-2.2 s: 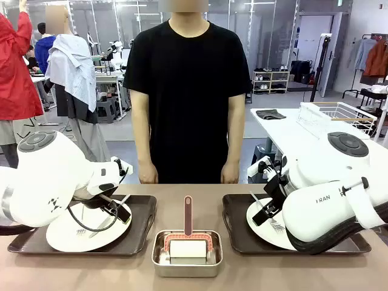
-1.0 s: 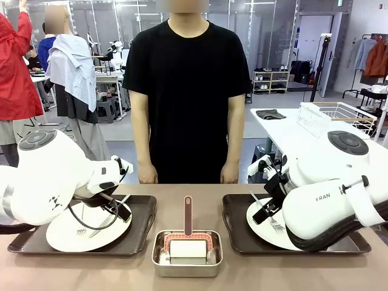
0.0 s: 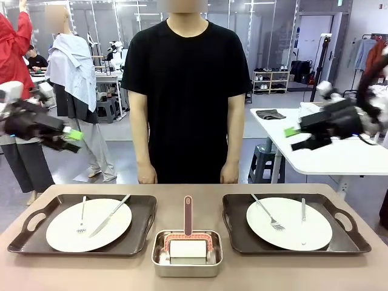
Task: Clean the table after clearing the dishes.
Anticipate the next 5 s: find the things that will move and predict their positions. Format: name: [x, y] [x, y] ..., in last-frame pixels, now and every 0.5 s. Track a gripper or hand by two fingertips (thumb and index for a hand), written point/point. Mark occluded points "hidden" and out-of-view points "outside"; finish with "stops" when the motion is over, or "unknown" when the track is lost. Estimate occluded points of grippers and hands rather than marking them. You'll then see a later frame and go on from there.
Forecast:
dark brown tray: [293, 224] [293, 224] [293, 224] [293, 224] [293, 224] [293, 224] [293, 224] [287, 218] [267, 190] [261, 159] [271, 140]
white plate: [289, 224] [289, 224] [289, 224] [289, 224] [289, 224] [289, 224] [289, 224] [283, 217] [266, 189] [261, 157] [269, 137]
silver fork: [268, 213] [268, 213] [268, 213] [268, 213] [268, 213] [268, 213] [268, 213] [262, 207] [246, 184] [246, 157] [260, 139]
silver table knife: [304, 221] [304, 221] [304, 221] [304, 221] [304, 221] [304, 221] [304, 221] [297, 214] [275, 184] [264, 153] [269, 134]
hand on the left: [156, 183]/[151, 190] [156, 183]/[151, 190] [155, 183]/[150, 190] [152, 183]/[147, 190] [169, 175]/[168, 182] [199, 183]/[197, 189] [227, 203]/[221, 210] [223, 202]/[218, 208] [215, 187]/[212, 193] [230, 166]/[227, 172] [256, 147]/[253, 152]
hand on the right: [221, 183]/[226, 190] [221, 183]/[226, 190] [220, 183]/[225, 190] [216, 183]/[221, 190] [225, 180]/[230, 186] [268, 188]/[274, 191] [324, 202]/[336, 203] [313, 196]/[324, 197] [275, 168]/[284, 166] [249, 141]/[255, 139] [248, 127]/[252, 125]
robot's left gripper: [78, 139]/[78, 151] [9, 149]/[12, 168] outside outside stops
robot's right gripper: [293, 149]/[287, 135] [374, 179]/[372, 157] outside outside outside outside outside outside outside outside outside

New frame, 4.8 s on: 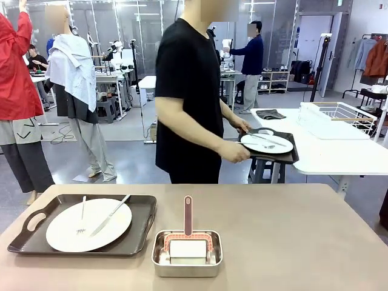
dark brown tray: [268, 145] [275, 131] [283, 127] [288, 128] stops
white plate: [267, 143] [272, 129] [281, 126] hidden [287, 127] [287, 127] [287, 127] [287, 127] [287, 127] [287, 127] hidden
silver fork: [256, 145] [265, 130] hidden hidden hidden [283, 127] [283, 126] hidden hidden hidden hidden
silver table knife: [267, 140] [270, 126] hidden hidden hidden [287, 124] [287, 124] [287, 124] [287, 124] [287, 124] hidden
hand on the left: [250, 153]/[246, 159] [266, 136]/[262, 141] [281, 132]/[278, 137] [284, 130]/[281, 136] [285, 127]/[282, 133] [286, 124]/[282, 129] [288, 122]/[283, 127] outside outside outside outside
hand on the right: [247, 132]/[251, 130] [250, 119]/[255, 118] outside outside outside outside outside outside outside outside outside
robot's right gripper: outside outside [288, 146]/[276, 138] [269, 158]/[255, 154] [271, 157]/[257, 152] [243, 154]/[232, 158] [201, 167]/[196, 176] [191, 191]/[190, 199] [188, 202]/[187, 209] [191, 196]/[191, 204] [190, 202]/[190, 210]

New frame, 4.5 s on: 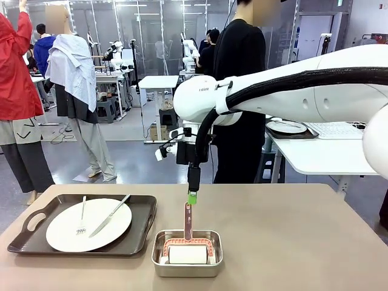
pink lint roller: [188, 239] [188, 239] [188, 239] [188, 239] [188, 239] [188, 239] [188, 240] [188, 240] [188, 240] [187, 238] [182, 229]
hand on the left: outside outside outside outside [304, 87]/[307, 92] [311, 97]/[312, 102] outside outside outside [288, 95]/[287, 101] [284, 89]/[284, 94]
robot's right gripper: [191, 196]/[191, 204] [190, 202]/[190, 210] [189, 204]/[188, 212] [189, 205]/[188, 213] [187, 210]/[187, 215] [188, 220]/[189, 222] [185, 223]/[185, 224] [188, 226]/[188, 226] [188, 225]/[188, 225] [187, 225]/[187, 225] [183, 219]/[182, 219]

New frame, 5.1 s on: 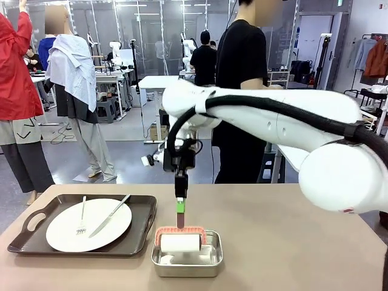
pink lint roller: [181, 227] [205, 216] [229, 205] [239, 214] [235, 203] [239, 200] [238, 208] [240, 216] [249, 221] [268, 221] [279, 220]
white plate: hidden hidden [287, 127] hidden [287, 127] [287, 127] [287, 127] [287, 127] [286, 122] [285, 112] [289, 105]
hand on the left: [283, 88]/[284, 93] outside outside outside outside [312, 93]/[312, 100] [315, 97]/[313, 104] [293, 127]/[288, 134] [291, 121]/[285, 129] [286, 109]/[281, 117] [286, 101]/[281, 109]
robot's right gripper: [181, 213]/[180, 213] [187, 172]/[184, 171] [233, 172]/[227, 171] [248, 197]/[241, 196] [242, 188]/[236, 186] [253, 194]/[249, 189] [251, 203]/[247, 198] [252, 209]/[248, 205] [258, 214]/[253, 210] [279, 212]/[274, 209] [291, 210]/[285, 207]

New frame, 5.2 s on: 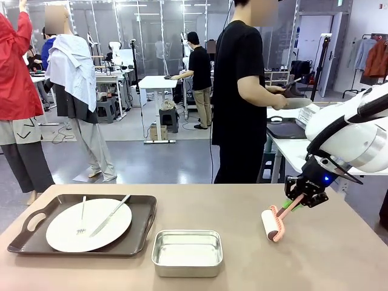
pink lint roller: [279, 220] [280, 221] [288, 222] [319, 223] [345, 224] [363, 217] [372, 203] [374, 200] [374, 201] [374, 201] [301, 188]
white plate: [293, 104] [295, 103] [288, 98] [298, 92] [295, 85] [323, 81] [349, 91] [351, 105] [353, 110] [355, 110] hidden
dark grey cloth: [291, 90] [286, 91] [289, 89] [283, 83] [285, 79] hidden [275, 92] hidden hidden hidden hidden
hand on the left: [287, 101]/[283, 109] [288, 99]/[284, 107] [284, 96]/[279, 104] [290, 92]/[283, 99] [288, 87]/[282, 95] [317, 83]/[313, 91] [351, 85]/[347, 94] [361, 92]/[356, 102] [366, 96]/[363, 103] [322, 104]/[320, 111] [263, 139]/[267, 145]
hand on the right: [285, 89]/[283, 93] [279, 90]/[278, 94] [284, 87]/[282, 92] [280, 82]/[278, 86] [284, 79]/[283, 78] outside outside outside outside outside outside
robot's right gripper: [291, 210]/[285, 207] [291, 210]/[285, 207] [301, 214]/[296, 210] [336, 215]/[330, 211] [363, 213]/[356, 210] [376, 212]/[368, 210] outside/[382, 184] outside/[382, 187] outside/[382, 187] outside/[382, 187] [319, 164]/[312, 165]

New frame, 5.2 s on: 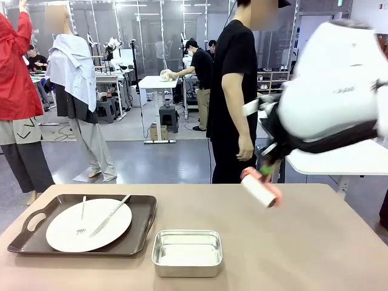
pink lint roller: [264, 181] [235, 193] [226, 200] [209, 210] [187, 225] [182, 231] [184, 233] stops
hand on the left: [239, 156]/[246, 161] outside outside outside outside outside [143, 162]/[141, 167] [150, 162]/[149, 167] [169, 176]/[166, 182] [163, 180]/[160, 186] [153, 181]/[150, 188]
hand on the right: outside outside outside outside outside outside [221, 159]/[224, 165] [218, 167]/[221, 173] [235, 179]/[239, 185] [229, 182]/[233, 189] [219, 182]/[224, 189]
robot's right gripper: [270, 169]/[265, 172] [233, 181]/[230, 186] [238, 182]/[235, 187] [212, 198]/[210, 203] [185, 206]/[185, 211] [183, 215]/[182, 219] [184, 220]/[184, 224] [185, 218]/[184, 223] [186, 208]/[185, 222] [184, 193]/[183, 209] [185, 190]/[183, 207]

